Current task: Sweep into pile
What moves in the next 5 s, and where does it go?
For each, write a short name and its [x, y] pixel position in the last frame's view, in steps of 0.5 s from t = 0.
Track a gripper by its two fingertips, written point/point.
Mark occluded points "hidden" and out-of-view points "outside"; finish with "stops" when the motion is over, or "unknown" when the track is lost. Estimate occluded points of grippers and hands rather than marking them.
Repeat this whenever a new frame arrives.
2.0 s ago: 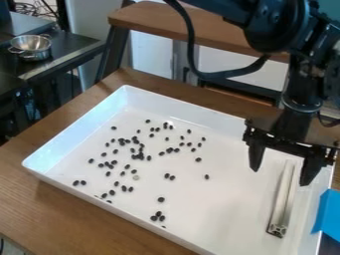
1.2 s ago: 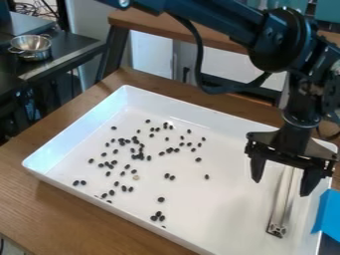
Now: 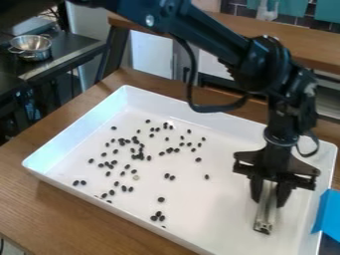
silver aluminum bar: [269, 196] [228, 178] [180, 160] [129, 143] [105, 129] [124, 124] [175, 143] [203, 188] [198, 198] [176, 186] [134, 169]
black beans: [141, 163] [141, 163] [138, 162] [122, 157] [110, 153] [110, 153] [110, 153] [110, 153] [110, 153] [110, 152] [106, 151]
black robot gripper: [257, 202]/[279, 208] [216, 182]/[237, 188] [168, 163]/[188, 169] [118, 146]/[137, 151] [96, 131]/[114, 136] [114, 128]/[133, 131] [165, 153]/[186, 155] [191, 196]/[215, 200] [185, 204]/[208, 210] [165, 189]/[187, 196] [124, 172]/[144, 178]

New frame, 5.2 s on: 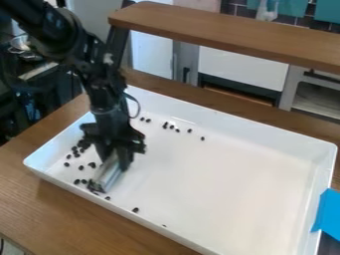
silver aluminum bar: [115, 162] [96, 153] [109, 147] [170, 145] [202, 154] [198, 154] [174, 145] [150, 136] [142, 136] [156, 151] [171, 166]
black beans: [104, 150] [99, 147] [97, 146] [96, 146] [96, 146] [95, 146] [93, 146] [91, 145] stops
black robot gripper: [105, 165]/[124, 171] [85, 155]/[104, 162] [98, 150]/[116, 156] [159, 150]/[178, 156] [191, 159]/[210, 165] [187, 158]/[206, 164] [163, 149]/[182, 153] [140, 139]/[158, 143] [131, 140]/[150, 143] [146, 157]/[167, 160] [161, 174]/[183, 177]

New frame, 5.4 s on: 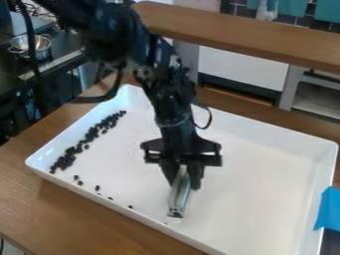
silver aluminum bar: [183, 178] [184, 189] [170, 184] [136, 164] [85, 150] [97, 157] [166, 167] [172, 192] [141, 180] [109, 168] [79, 155]
black beans: [89, 145] [89, 145] [89, 145] [89, 145] [88, 145] [85, 146] [85, 146] [85, 146] [84, 146] [83, 146] [80, 143]
black robot gripper: [173, 187]/[195, 190] [172, 195]/[195, 200] [159, 188]/[180, 194] [126, 165]/[146, 171] [74, 150]/[94, 157] [85, 157]/[106, 165] [155, 172]/[176, 178] [160, 197]/[183, 203] [128, 183]/[150, 190] [96, 169]/[117, 177] [65, 155]/[87, 163]

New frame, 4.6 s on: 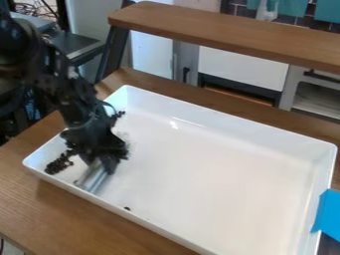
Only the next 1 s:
silver aluminum bar: [103, 166] [79, 153] [78, 145]
black robot gripper: [90, 166]/[110, 174] [65, 153]/[86, 161] [66, 145]/[88, 151]

